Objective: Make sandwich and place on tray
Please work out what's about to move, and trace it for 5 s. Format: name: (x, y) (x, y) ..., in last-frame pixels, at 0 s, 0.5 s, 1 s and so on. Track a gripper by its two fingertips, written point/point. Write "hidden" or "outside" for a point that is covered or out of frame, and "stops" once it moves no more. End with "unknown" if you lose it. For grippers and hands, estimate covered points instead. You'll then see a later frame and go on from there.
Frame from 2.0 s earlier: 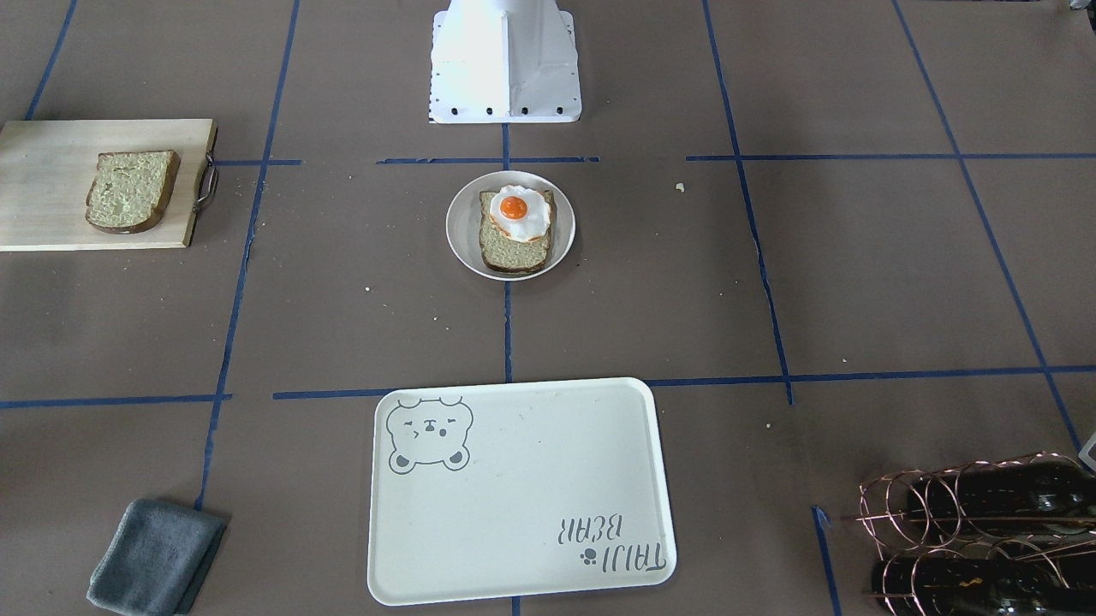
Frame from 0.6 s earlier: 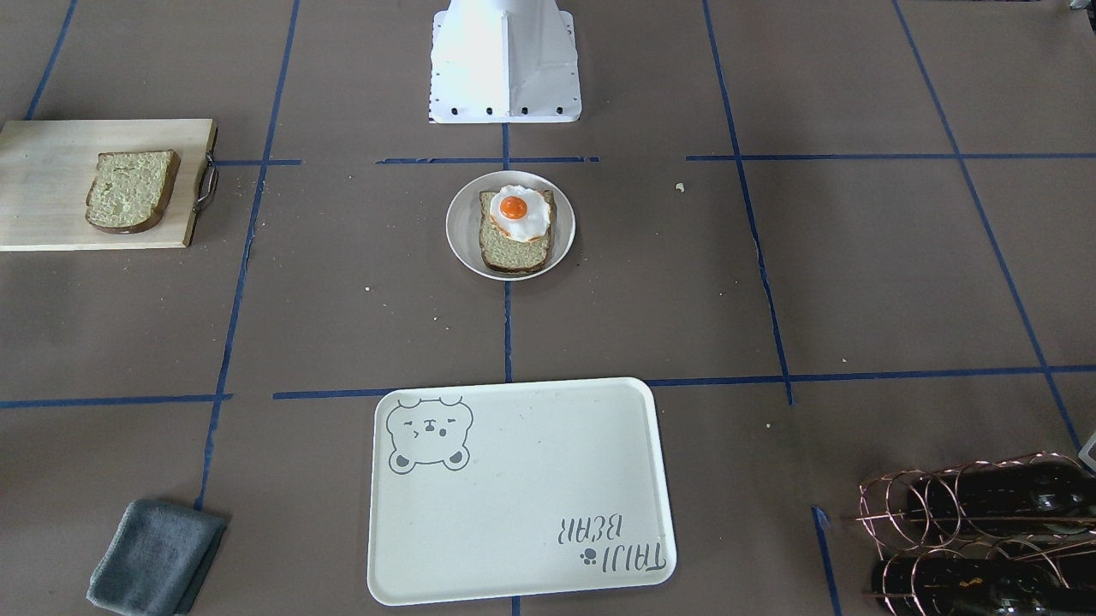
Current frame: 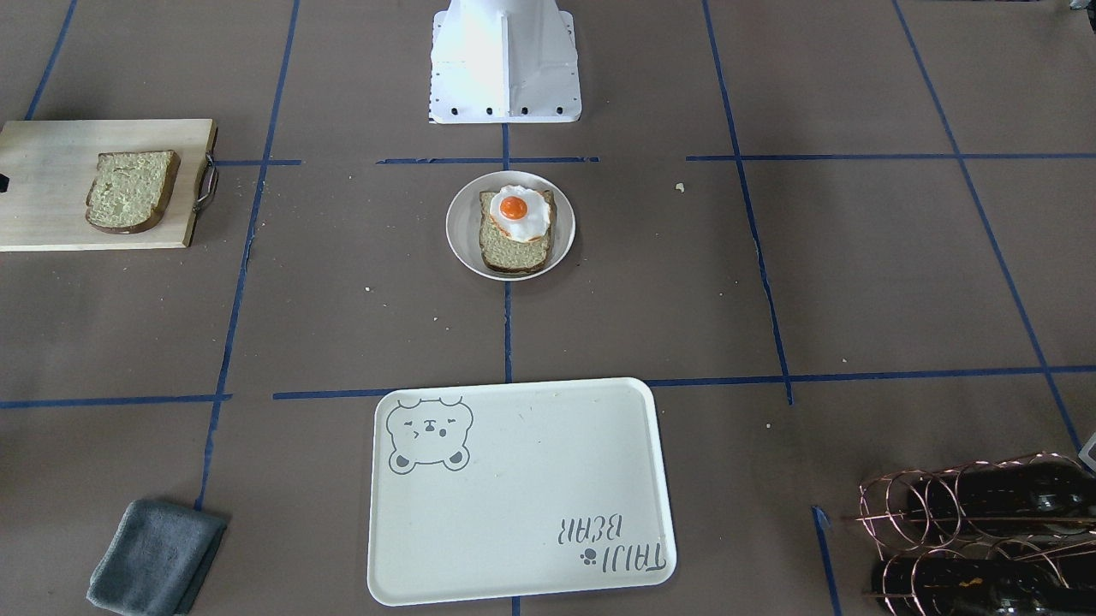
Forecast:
plain bread slice: (132, 190) (132, 190) (132, 190) (137, 189) (148, 186) (159, 184) (210, 182) (314, 186) (445, 194) (505, 199) (520, 203)
robot's right gripper: (12, 187)/outside (98, 190)/(46, 196) (108, 192)/(66, 197) (115, 190)/(83, 193) (105, 192)/(97, 193) (115, 185)/(112, 185) (166, 177)/(163, 178) (273, 181)/(271, 182) (423, 188)/(421, 189) (485, 199)/(483, 200) (490, 201)/(487, 202)

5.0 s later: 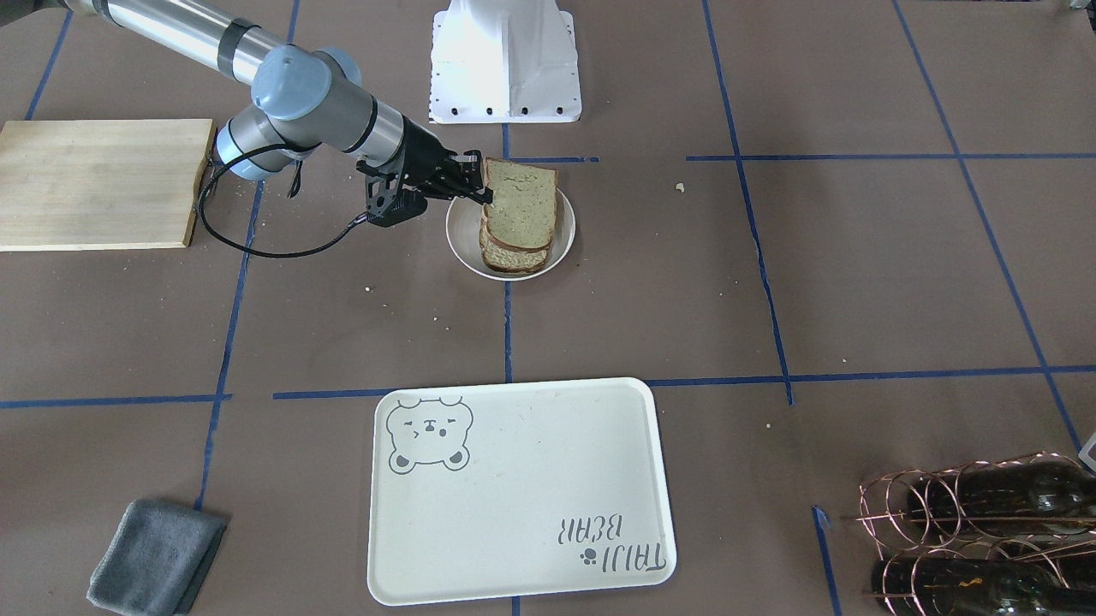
robot's left gripper: outside outside outside outside/(1070, 168) (977, 215)/(928, 189) (745, 211)/(707, 195) (605, 199)/(573, 194) (572, 206)/(548, 203) (567, 209)/(550, 207) (570, 219)/(554, 218) (569, 226)/(556, 224)
robot's right gripper: (489, 201)/(487, 202) (487, 211)/(484, 211) (489, 216)/(486, 217) (480, 199)/(445, 211) (341, 217)/(300, 226) (208, 246)/(163, 256) (167, 260)/(122, 269) stops

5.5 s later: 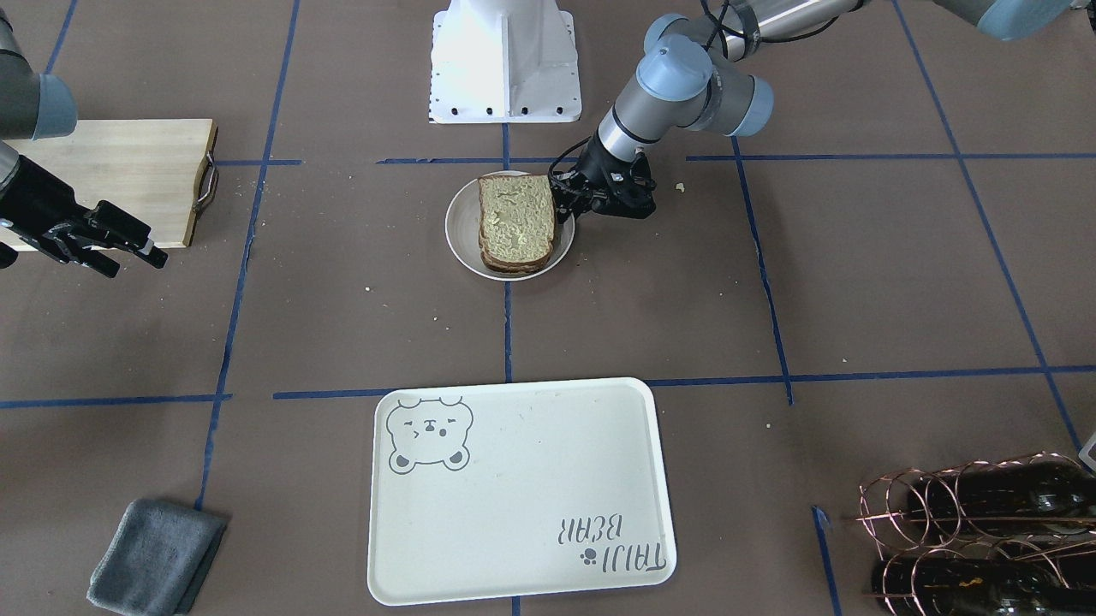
plain bread slice: (517, 219) (501, 235) (494, 316) (493, 439) (498, 456) (504, 464) (509, 473) stops
round white plate: (510, 226) (496, 242) (489, 324) (486, 449) (491, 466) (496, 475) (501, 483) stops
dark-crusted bread slice: (515, 231) (502, 248) (495, 327) (493, 446) (498, 462) (503, 469) (508, 476) stops
robot's left gripper: (561, 229)/(553, 228) (548, 230)/(545, 229) (529, 303)/(527, 304) (532, 407)/(530, 409) (546, 430)/(544, 431) (565, 420)/(554, 429) (641, 354)/(624, 363) (876, 271)/(853, 268) outside outside outside
robot's right gripper: (164, 264)/(118, 273) (162, 258)/(118, 268) (153, 244)/(109, 254) (149, 242)/(106, 251) (150, 242)/(106, 252) (150, 243)/(107, 253) (104, 250)/(62, 256) outside outside outside outside

